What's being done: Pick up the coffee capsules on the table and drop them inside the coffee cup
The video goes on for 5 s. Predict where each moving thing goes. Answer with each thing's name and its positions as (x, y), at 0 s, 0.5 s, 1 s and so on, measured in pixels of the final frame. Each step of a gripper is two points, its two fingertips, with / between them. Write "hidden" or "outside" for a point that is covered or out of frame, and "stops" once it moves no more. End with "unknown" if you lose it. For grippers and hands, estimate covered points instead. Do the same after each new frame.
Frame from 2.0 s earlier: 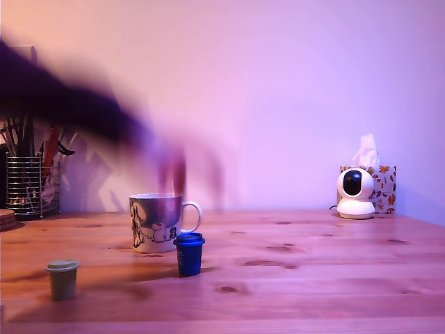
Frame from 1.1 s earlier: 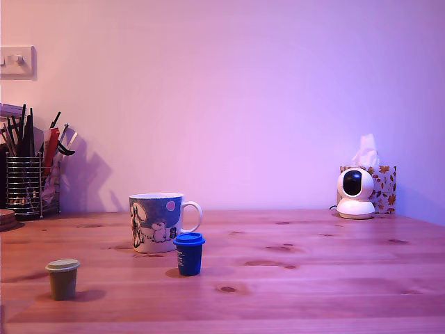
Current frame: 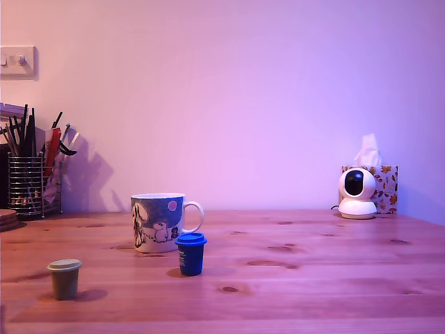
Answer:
gripper: outside outside outside outside outside outside outside outside outside/(14, 199) outside/(40, 222) (16, 226)/(61, 215)

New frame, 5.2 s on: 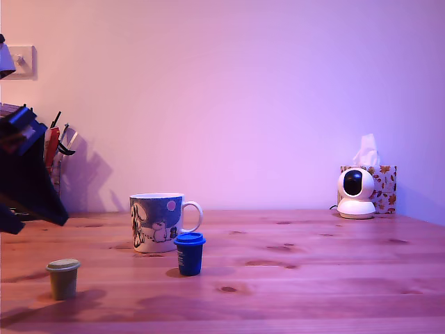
olive green coffee capsule: (63, 279) (63, 279) (63, 279) (63, 278) (63, 278) (75, 254) (88, 192) (109, 141) (126, 107) (142, 129) (147, 141)
gripper: (19, 229)/(63, 219) (26, 275)/(68, 273) (44, 289)/(80, 290) (56, 285)/(90, 287) (66, 284)/(81, 285) (76, 263)/(91, 264) (91, 199)/(104, 198) (110, 151)/(123, 149) (130, 118)/(142, 115) (145, 136)/(157, 132) (150, 154)/(161, 151)

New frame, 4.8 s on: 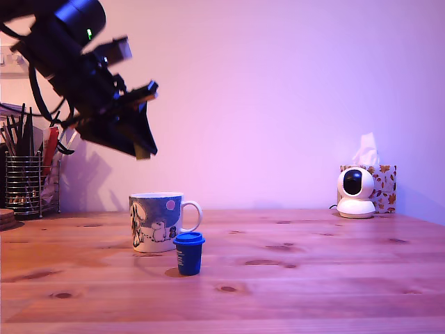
olive green coffee capsule: (141, 145) (153, 141) (151, 163) (148, 167) hidden hidden hidden hidden hidden hidden hidden
gripper: (144, 156)/(156, 153) (156, 149)/(167, 146) (152, 175)/(163, 172) (147, 179)/(159, 176) (140, 180)/(165, 175) (138, 181)/(159, 177) (149, 173)/(150, 173) (164, 150)/(164, 150) (161, 91)/(161, 91) (147, 75)/(147, 75) (133, 88)/(133, 87)

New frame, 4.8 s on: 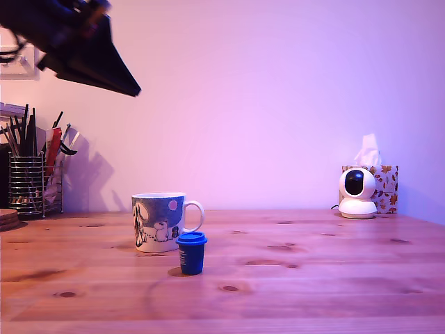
gripper: (137, 91)/(137, 91) (126, 126)/(126, 126) (113, 173)/(113, 173) (110, 187)/(110, 187) (109, 220)/(119, 219) (124, 237)/(141, 243) (145, 240)/(162, 249) (154, 248)/(170, 258) (171, 242)/(187, 251) (191, 241)/(208, 251) (202, 246)/(219, 256)

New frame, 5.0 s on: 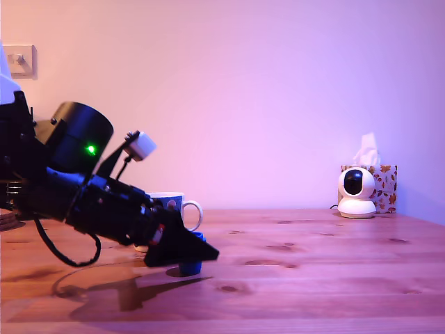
blue coffee capsule: (189, 254) (190, 254) (191, 249) (190, 208) (168, 169) (152, 142) (149, 146) (149, 159) (149, 169) (148, 177) hidden
gripper: (202, 246)/(219, 256) (203, 260)/(215, 267) (204, 262)/(211, 266) (204, 220)/(212, 220) (172, 180)/(182, 180) (157, 153)/(167, 150) (144, 150)/(154, 147) (151, 173)/(162, 170) (152, 188)/(163, 186) (152, 190)/(162, 188) (142, 192)/(168, 187)

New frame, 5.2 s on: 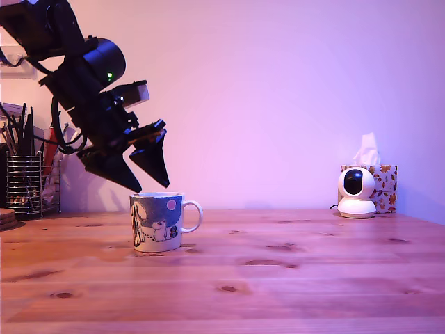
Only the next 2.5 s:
gripper: (142, 192)/(168, 186) (149, 175)/(162, 172) (148, 175)/(148, 175) (135, 67)/(135, 67) (115, 41)/(116, 41) (81, 13)/(81, 13)

